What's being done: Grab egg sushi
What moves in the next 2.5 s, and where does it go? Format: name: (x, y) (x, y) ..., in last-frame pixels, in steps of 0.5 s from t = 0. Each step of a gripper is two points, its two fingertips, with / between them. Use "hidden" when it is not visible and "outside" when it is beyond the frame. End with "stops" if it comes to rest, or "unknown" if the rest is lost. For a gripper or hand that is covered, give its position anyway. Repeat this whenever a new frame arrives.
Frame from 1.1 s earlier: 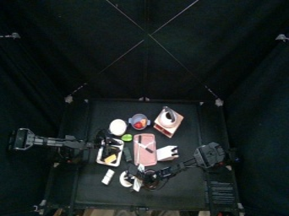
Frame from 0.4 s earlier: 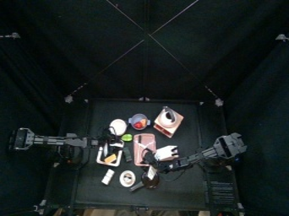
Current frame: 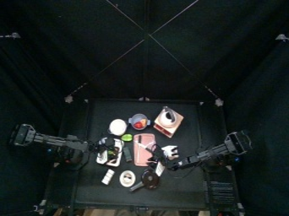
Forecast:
robot's left gripper: (118, 150)/(119, 159) (111, 157)/(112, 166) stops

